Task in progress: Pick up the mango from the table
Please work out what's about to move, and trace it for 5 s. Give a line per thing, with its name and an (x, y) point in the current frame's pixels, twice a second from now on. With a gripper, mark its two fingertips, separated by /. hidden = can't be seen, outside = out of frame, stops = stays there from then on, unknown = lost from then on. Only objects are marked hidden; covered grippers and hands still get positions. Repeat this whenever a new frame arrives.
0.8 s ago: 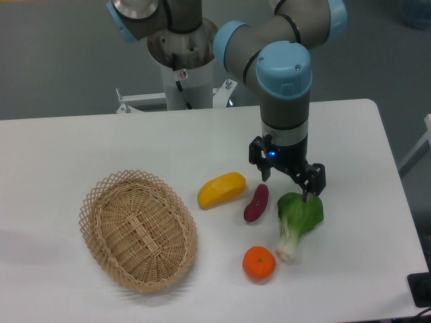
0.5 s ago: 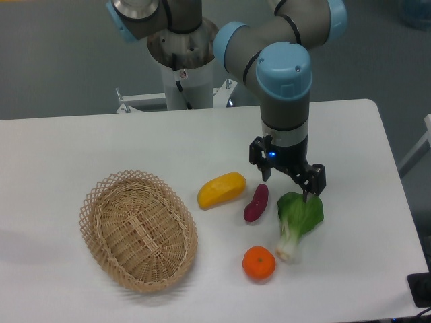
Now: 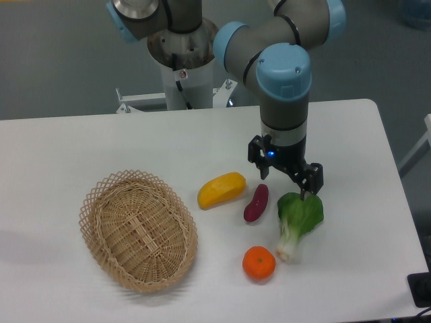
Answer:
yellow mango: (222, 190) (222, 190) (222, 190) (222, 190) (222, 190) (222, 192) (225, 196) (232, 201) (248, 204) (260, 205) (265, 205)
gripper: (304, 195)/(267, 177) (271, 192)/(242, 169) (245, 194)/(221, 172) (240, 195)/(218, 172) (238, 194)/(217, 171) (235, 193)/(220, 177) (235, 192)/(224, 181) (241, 201)/(230, 191) (262, 206)/(245, 196) (275, 204)/(257, 195) (279, 203)/(261, 194)

